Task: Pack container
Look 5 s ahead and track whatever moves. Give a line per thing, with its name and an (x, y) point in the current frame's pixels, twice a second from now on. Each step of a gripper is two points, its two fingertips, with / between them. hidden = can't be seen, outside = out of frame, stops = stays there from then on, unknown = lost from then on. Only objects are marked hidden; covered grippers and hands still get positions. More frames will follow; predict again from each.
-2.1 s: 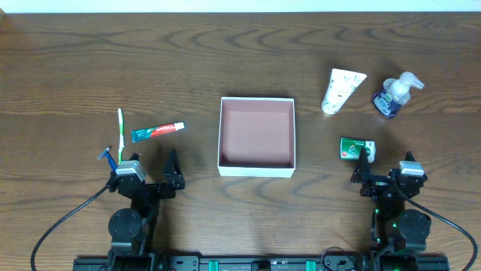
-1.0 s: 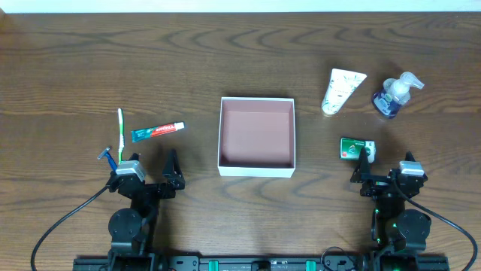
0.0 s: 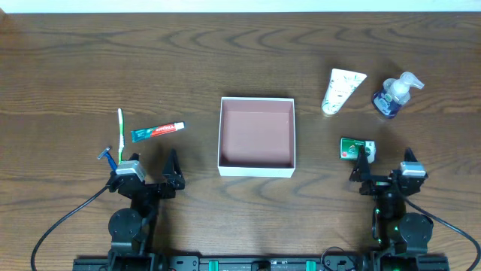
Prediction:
white lotion tube: (341, 90) (341, 90) (341, 90) (341, 90) (341, 90) (341, 90) (341, 90) (341, 91) (340, 91) (337, 91) (325, 83)
robot's right gripper: (363, 146)/(405, 148) (359, 133)/(404, 126) (355, 53)/(398, 37) (339, 48)/(374, 25) (334, 69)/(363, 47) (336, 79)/(358, 63) (339, 81)/(357, 69) (340, 85)/(353, 76) (341, 86)/(351, 79) (346, 80)/(346, 80) (343, 77)/(343, 77)

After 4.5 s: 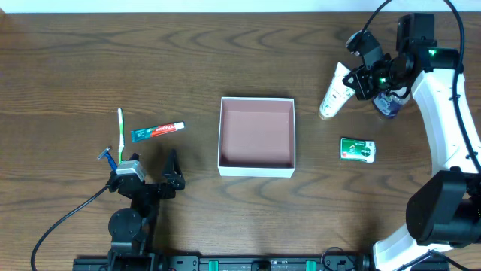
white lotion tube: (337, 91) (325, 83) (312, 75) hidden hidden (238, 105) (233, 107) (236, 103) (235, 101) stops
robot's right gripper: (346, 80)/(346, 80) (343, 77)/(343, 77) (325, 68)/(325, 68) (285, 82)/(285, 82) (257, 95)/(257, 95) (241, 96)/(241, 96) (234, 97)/(234, 97) (237, 93)/(237, 93) (238, 90)/(238, 90) (231, 87)/(234, 87) (228, 89)/(234, 89)

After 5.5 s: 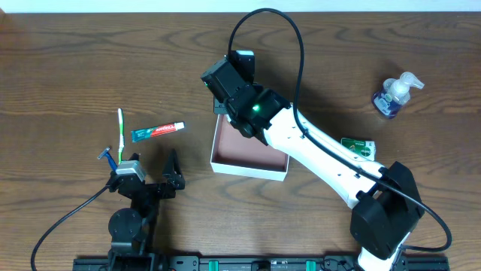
robot's right gripper: (232, 89)/(232, 89) (235, 89)/(235, 89) (231, 89)/(239, 90) (224, 90)/(242, 93) (256, 67)/(274, 67) (298, 110)/(311, 111) (288, 129)/(300, 130) (285, 132)/(295, 133) (288, 139)/(294, 139) stops

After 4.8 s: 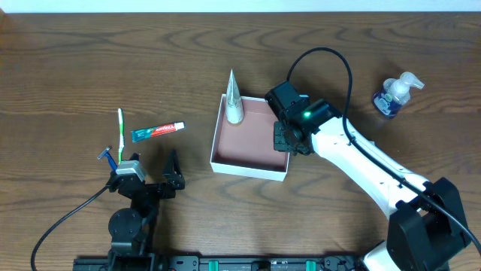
robot's right gripper: (290, 141)/(294, 141) (290, 142)/(294, 142) (290, 140)/(293, 140) (287, 140)/(293, 140) (294, 140)/(294, 140) (287, 135)/(301, 133) (326, 93)/(345, 96) (364, 94)/(383, 99) (372, 66)/(401, 65) (387, 71)/(416, 72) (389, 83)/(411, 85)

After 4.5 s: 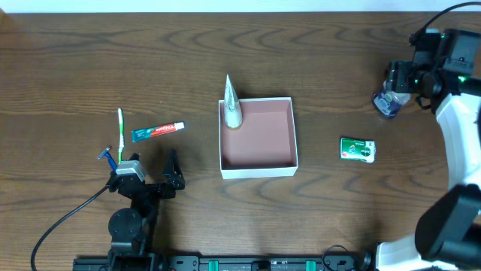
blue soap pump bottle: (395, 96) (392, 94) (390, 92) (387, 90) (324, 73) (277, 89) (269, 103) (261, 110) (255, 113) (251, 114) (249, 114)
robot's right gripper: (387, 71)/(416, 72) (389, 83)/(411, 85) (396, 79)/(404, 80) (392, 65)/(398, 65) (337, 43)/(342, 43) (278, 65)/(284, 65) (269, 75)/(275, 75) (258, 83)/(264, 83) (252, 88)/(258, 88) (251, 86)/(257, 86) (245, 90)/(250, 90)

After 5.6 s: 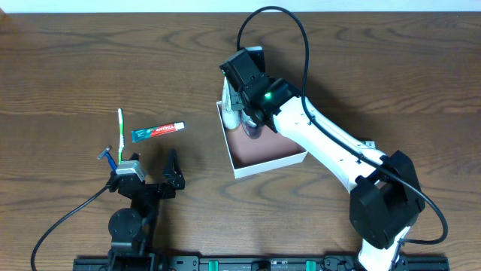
robot's right gripper: (241, 88)/(256, 86) (247, 78)/(269, 76) (304, 100)/(329, 100) (296, 126)/(319, 124) (298, 149)/(320, 146) (300, 155)/(321, 152) (293, 153)/(314, 150) (318, 115)/(356, 120) (344, 127)/(375, 144) (348, 134)/(365, 165) (357, 132)/(371, 163)

